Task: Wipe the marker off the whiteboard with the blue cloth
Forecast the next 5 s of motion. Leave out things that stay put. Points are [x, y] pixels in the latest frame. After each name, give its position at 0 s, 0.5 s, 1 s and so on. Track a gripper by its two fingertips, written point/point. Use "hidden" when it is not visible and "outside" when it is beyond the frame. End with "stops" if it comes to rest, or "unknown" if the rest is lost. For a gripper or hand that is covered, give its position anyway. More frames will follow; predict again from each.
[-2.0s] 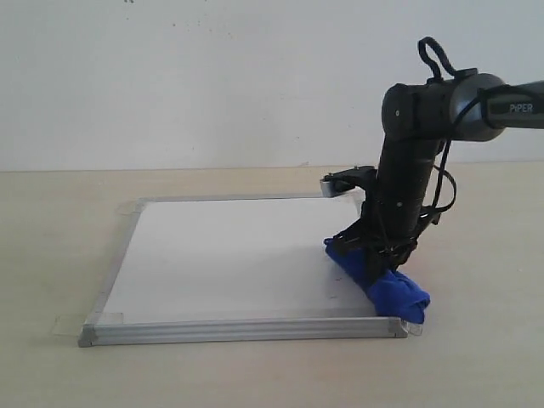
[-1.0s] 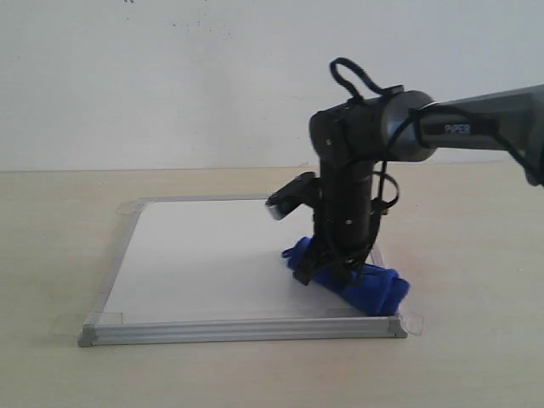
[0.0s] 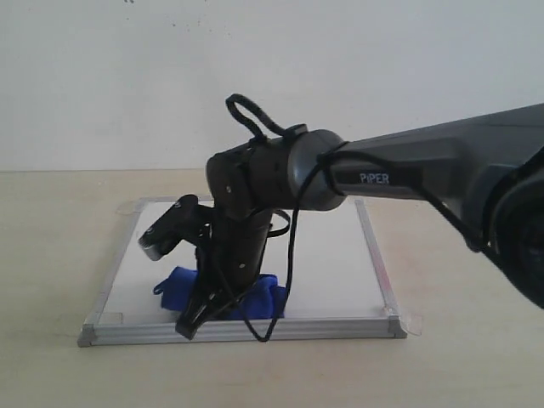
blue cloth: [221, 295] [307, 279] [358, 245] [400, 207] [415, 214] [414, 244] [412, 253] [411, 253] [409, 253] [406, 253] [405, 252]
robot's right gripper: [211, 307]/[216, 299] [240, 300]/[246, 293] [378, 227]/[386, 224] [406, 176]/[414, 179] [395, 202]/[404, 205] [392, 227]/[401, 228] [389, 231]/[397, 232] [386, 234]/[394, 235] [386, 237]/[394, 238] [367, 234]/[402, 238] [366, 185]/[398, 190]

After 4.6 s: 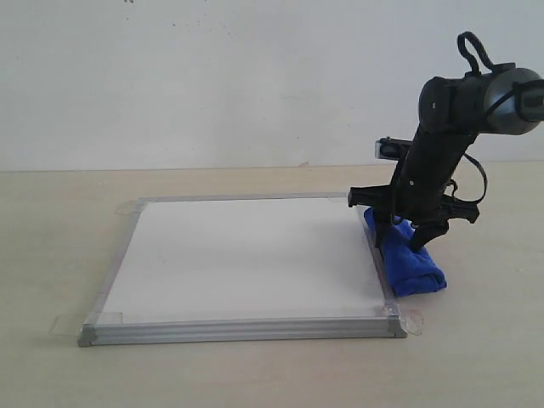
robot's right gripper: [366, 233]/[403, 238] [372, 182]/[392, 185] [380, 239]/[380, 239] [395, 190]/[395, 190] [451, 243]/[451, 243] outside outside outside outside outside outside

